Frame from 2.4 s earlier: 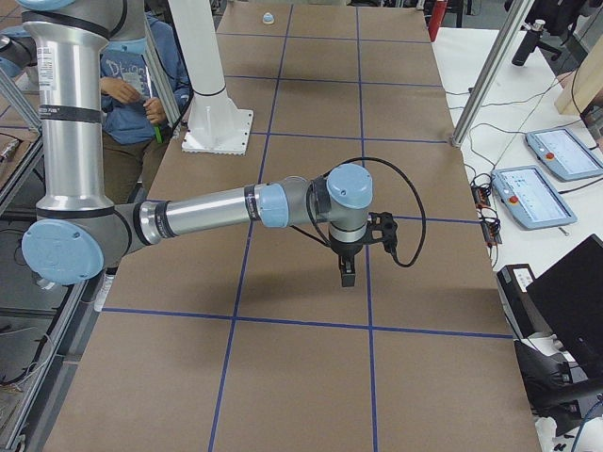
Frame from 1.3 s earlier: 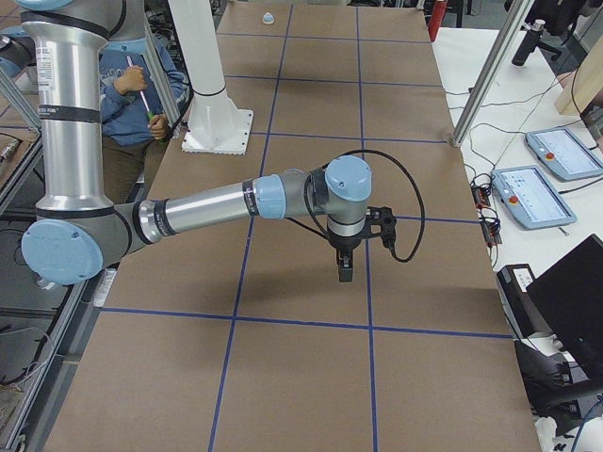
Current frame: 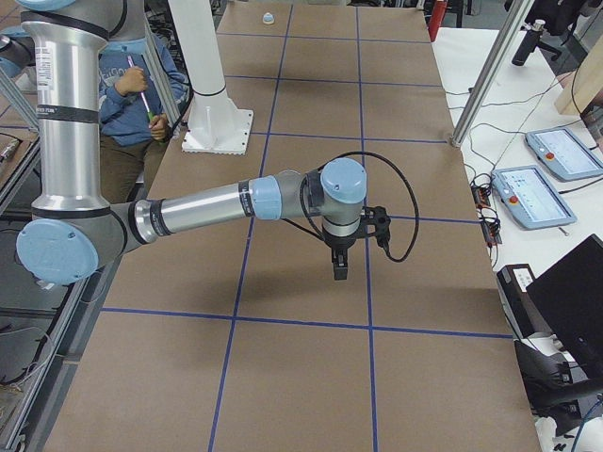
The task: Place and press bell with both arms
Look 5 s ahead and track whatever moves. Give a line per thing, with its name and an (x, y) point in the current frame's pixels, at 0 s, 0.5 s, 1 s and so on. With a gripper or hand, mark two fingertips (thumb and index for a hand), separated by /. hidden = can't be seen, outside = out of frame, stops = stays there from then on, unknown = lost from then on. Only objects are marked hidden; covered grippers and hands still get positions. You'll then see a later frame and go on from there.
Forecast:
hand on the left: (140, 69)/(146, 79) (140, 69)/(146, 79) (141, 69)/(147, 79) (140, 66)/(146, 77) (140, 66)/(146, 77) (140, 66)/(147, 77) (140, 67)/(147, 77) (140, 63)/(146, 72) (140, 59)/(145, 65) stops
robot's left gripper: outside outside/(312, 3) (299, 6)/(298, 13) (280, 9)/(277, 15) (273, 11)/(270, 17) (269, 12)/(266, 19) (270, 15)/(268, 22) (269, 16)/(267, 23) stops
robot's right gripper: (336, 243)/(339, 274) (334, 235)/(338, 265) (330, 229)/(335, 259) (328, 219)/(332, 247) (326, 216)/(330, 244) (325, 216)/(328, 244) (323, 216)/(328, 243) stops

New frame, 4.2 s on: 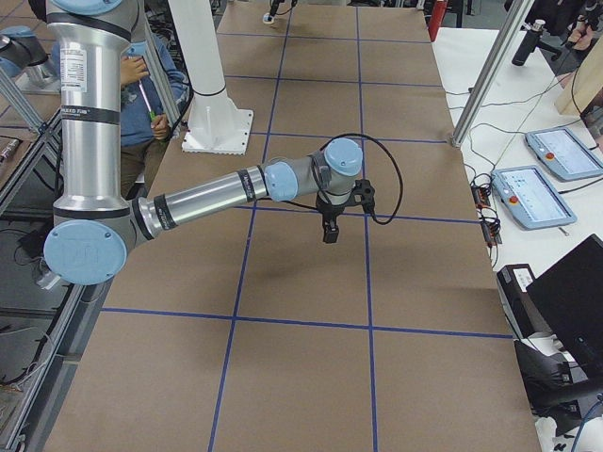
small blue and white bell: (269, 19) (269, 19) (269, 19) (269, 19) (269, 19) (269, 19) (270, 20) (277, 20) (291, 23) (310, 54) (328, 84)
robot's left gripper: (267, 18)/(266, 24) (267, 18)/(265, 24) (266, 18)/(265, 25) (267, 19)/(266, 25) (267, 20)/(266, 25) (267, 21)/(266, 26) (268, 23)/(267, 27) (273, 23)/(272, 26) (291, 22)/(291, 26) (317, 37)/(319, 41) (331, 79)/(334, 84)

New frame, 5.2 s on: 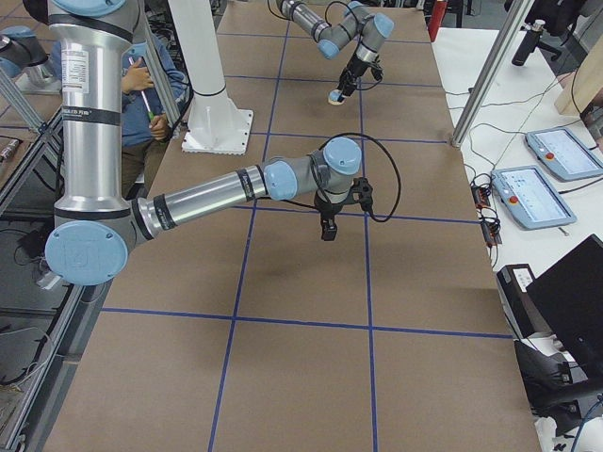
small blue and white bell: (335, 97) (334, 112) (332, 127) (331, 135) stops
robot's left gripper: (335, 94)/(338, 101) (336, 120)/(338, 129) (332, 129)/(333, 137) (333, 127)/(335, 139) (345, 100)/(349, 109) (336, 66)/(340, 72) (336, 48)/(339, 54) stops
robot's right gripper: (320, 210)/(325, 237) (321, 210)/(326, 237) (322, 210)/(327, 237) (326, 202)/(331, 229) (335, 166)/(337, 189) (325, 130)/(323, 139) (324, 124)/(324, 124) (326, 126)/(326, 126) (329, 126)/(329, 126) stops

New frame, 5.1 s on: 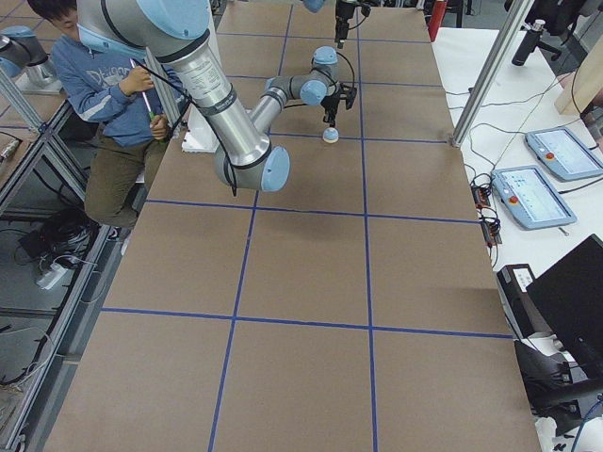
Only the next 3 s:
robot's left gripper: (335, 45)/(338, 51) (335, 45)/(338, 50) (337, 38)/(339, 43) (336, 18)/(335, 23) outside/(324, 8) outside/(321, 1) outside
robot's right gripper: (332, 127)/(332, 127) (332, 134)/(332, 134) (337, 160)/(337, 161) (342, 198)/(342, 213) (325, 237)/(327, 268) (314, 250)/(317, 282) (315, 252)/(320, 283)

